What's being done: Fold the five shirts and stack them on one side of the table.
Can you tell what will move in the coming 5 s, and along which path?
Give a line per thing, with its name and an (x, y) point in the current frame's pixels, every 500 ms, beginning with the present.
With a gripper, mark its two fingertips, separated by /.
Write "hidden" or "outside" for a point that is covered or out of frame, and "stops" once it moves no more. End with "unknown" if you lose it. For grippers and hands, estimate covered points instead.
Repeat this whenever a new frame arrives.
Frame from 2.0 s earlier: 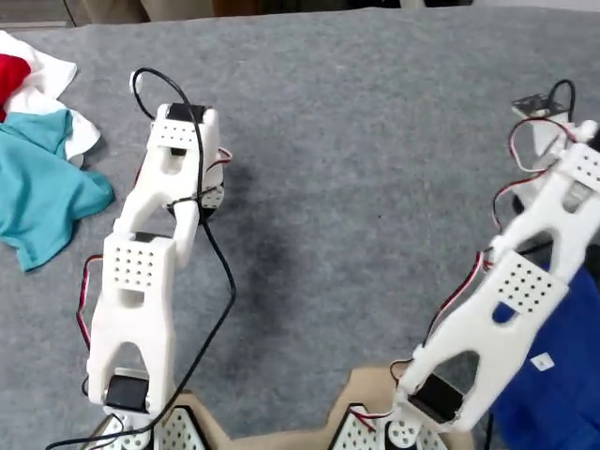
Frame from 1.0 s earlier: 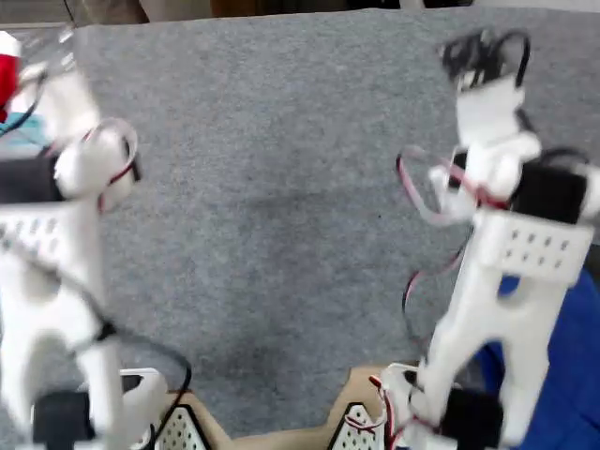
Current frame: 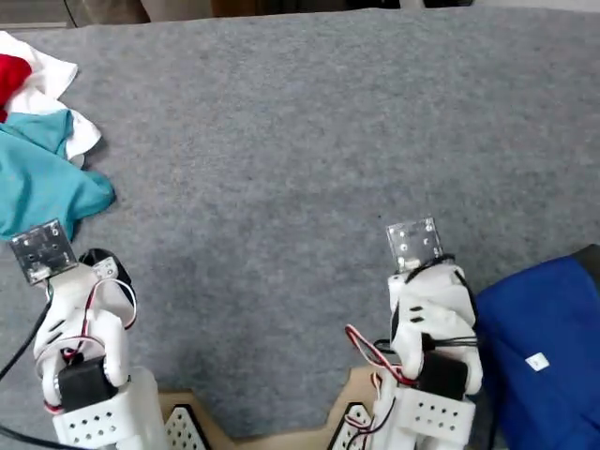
left gripper: (88, 255)/(99, 252) (101, 279)/(112, 277) (101, 279)/(112, 277) (101, 279)/(112, 277) (101, 279)/(112, 277) (100, 280)/(111, 277) (97, 279)/(108, 277) (68, 270)/(80, 267) outside outside outside
right gripper: (422, 280)/(434, 278) (422, 284)/(434, 281) (419, 293)/(431, 290) (415, 302)/(427, 299) (412, 309)/(425, 307) (412, 309)/(425, 307) (412, 309)/(425, 307) (412, 309)/(425, 307) (432, 240)/(445, 236) (395, 172)/(408, 167) (320, 132)/(333, 125)

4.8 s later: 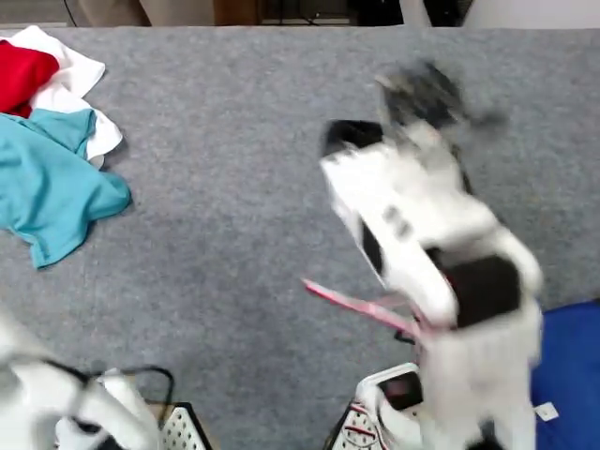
teal printed T-shirt: (52, 180) (52, 179) (51, 178) (51, 175) (54, 167) (133, 169) (225, 228) (274, 250) (272, 251) (268, 251) (275, 253)
left gripper: outside outside outside (2, 161)/(10, 154) (14, 125)/(25, 119) (166, 105)/(180, 101) (300, 208)/(310, 212) (263, 204)/(314, 210) (155, 200)/(217, 190) (130, 216)/(174, 208) (183, 210)/(195, 210)
right gripper: (326, 130)/(339, 124) (309, 134)/(324, 128) (293, 137)/(308, 132) (288, 136)/(304, 132) (330, 118)/(347, 114) (425, 72)/(442, 66) (524, 50)/(543, 41) (532, 72)/(550, 66) (497, 96)/(517, 95) (478, 102)/(499, 103) (476, 104)/(497, 105)

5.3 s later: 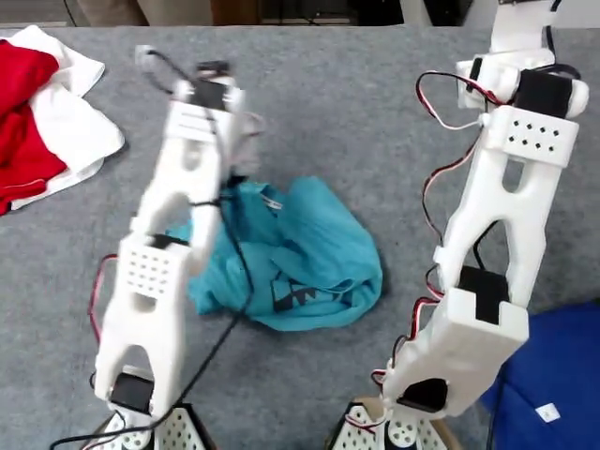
left gripper: (224, 186)/(235, 185) (252, 175)/(284, 177) (279, 164)/(332, 169) (147, 176)/(201, 169) (47, 224)/(95, 210) (21, 278)/(61, 264) (21, 291)/(59, 278) stops
right gripper: (476, 103)/(498, 104) (507, 103)/(527, 105) (538, 102)/(557, 105) (416, 119)/(447, 122) (344, 134)/(382, 139) (325, 149)/(363, 159) (315, 162)/(352, 173) (313, 171)/(351, 179) (318, 180)/(343, 184) (321, 179)/(332, 181) (323, 113)/(353, 125)

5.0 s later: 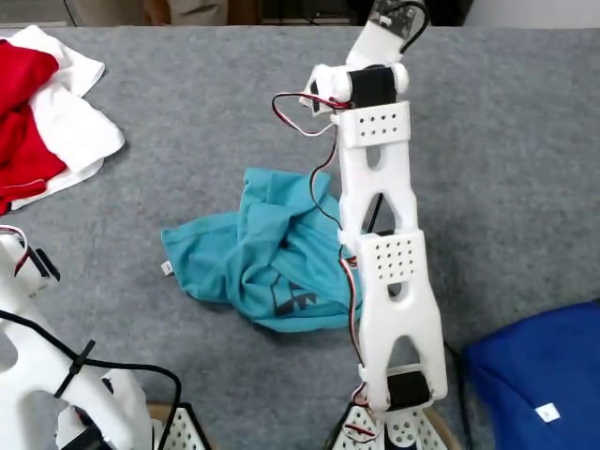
teal printed T-shirt: (281, 254) (281, 254) (281, 254) (281, 254) (281, 254) (282, 251) (292, 235) (305, 216) (318, 212) (323, 225) (323, 225)
left gripper: (21, 291)/(58, 278) (27, 294)/(60, 283) (34, 298)/(61, 289) (37, 300)/(62, 292) (37, 300)/(62, 292) (37, 300)/(62, 292) (51, 274)/(81, 262) (68, 241)/(105, 226) (134, 206)/(175, 190) (212, 180)/(248, 162) (226, 169)/(260, 155)
right gripper: (323, 113)/(353, 125) (315, 137)/(347, 144) (306, 160)/(340, 164) (298, 168)/(336, 173) (306, 176)/(324, 178) (313, 159)/(325, 160) (322, 109)/(335, 108) (332, 53)/(345, 50) (364, 30)/(377, 27) (394, 95)/(405, 99) (394, 95)/(405, 99)

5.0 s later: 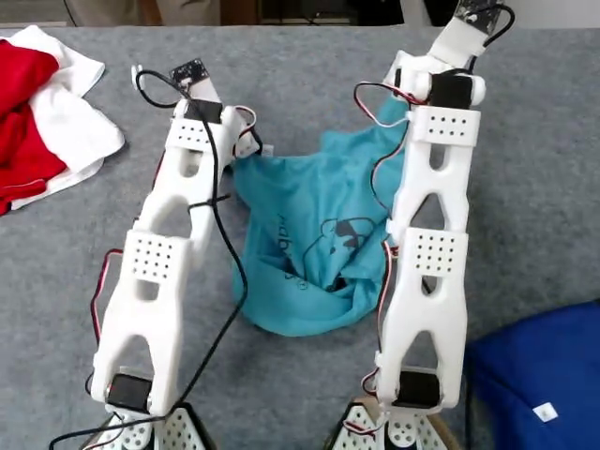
teal printed T-shirt: (323, 225) (323, 225) (323, 225) (323, 225) (323, 225) (323, 225) (323, 225) (307, 180) (309, 101) (322, 177) (327, 208)
left gripper: (226, 169)/(260, 155) (225, 171)/(242, 164) (222, 170)/(239, 165) (227, 164)/(262, 153) (229, 166)/(252, 159) (232, 168)/(242, 164) (232, 163)/(242, 159) (201, 100)/(212, 95) (122, 26)/(137, 19) outside outside
right gripper: (394, 95)/(405, 99) (394, 95)/(405, 99) (395, 95)/(406, 99) (395, 95)/(406, 99) (395, 95)/(406, 99) (395, 95)/(406, 99) (395, 95)/(406, 99) (407, 38)/(419, 41) (471, 0)/(487, 0) (540, 9)/(557, 6) (570, 7)/(588, 5)

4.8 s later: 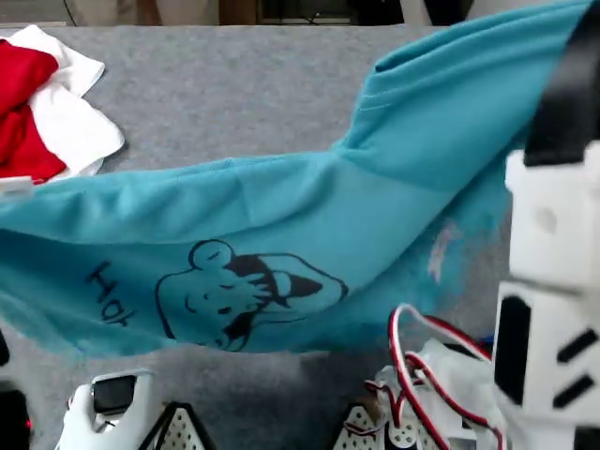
teal printed T-shirt: (330, 223) (321, 183) (311, 146) (299, 151) (291, 165) (284, 172) (284, 153) (308, 174) (316, 185) (314, 191) (312, 191)
left gripper: outside outside (44, 115)/(57, 110) (62, 125)/(73, 121) (28, 136)/(33, 133) (4, 136)/(6, 133) (23, 91)/(39, 85) (38, 94)/(69, 78) (108, 105)/(144, 89) (216, 122)/(249, 112) (260, 143)/(292, 133)
right gripper: (581, 14)/(598, 9) (545, 0)/(563, 0) (481, 0)/(498, 0) (459, 0)/(477, 0) (488, 0)/(506, 0) (502, 0)/(520, 0) (456, 0)/(472, 0) (417, 0)/(431, 1) (414, 38)/(427, 41) (436, 101)/(447, 107) (424, 106)/(438, 113)

